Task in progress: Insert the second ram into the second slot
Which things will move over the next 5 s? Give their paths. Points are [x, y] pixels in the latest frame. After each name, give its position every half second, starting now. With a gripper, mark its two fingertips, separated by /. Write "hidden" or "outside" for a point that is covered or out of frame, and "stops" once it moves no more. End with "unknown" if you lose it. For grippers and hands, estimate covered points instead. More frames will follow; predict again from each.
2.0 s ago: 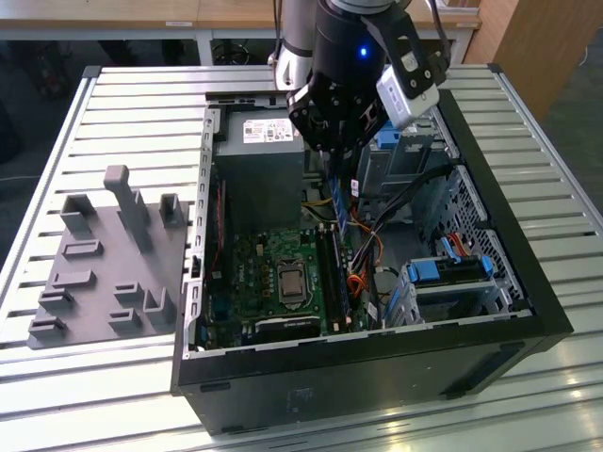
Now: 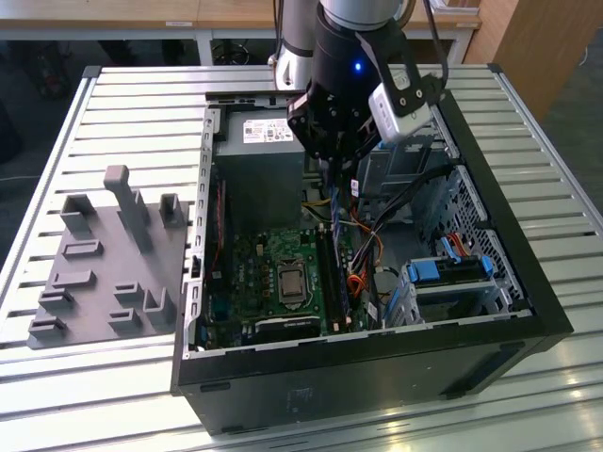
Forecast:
blue RAM stick: [335, 217] [334, 219] [333, 222] [333, 226] [333, 229] [333, 232] [333, 234] [333, 237] stops
black robot gripper: [331, 201]/[338, 201] [330, 203]/[338, 203] [329, 206]/[337, 206] [329, 210]/[336, 210] [329, 213]/[336, 213] [328, 216]/[336, 216] [328, 219]/[336, 219] [328, 222]/[335, 222] stops

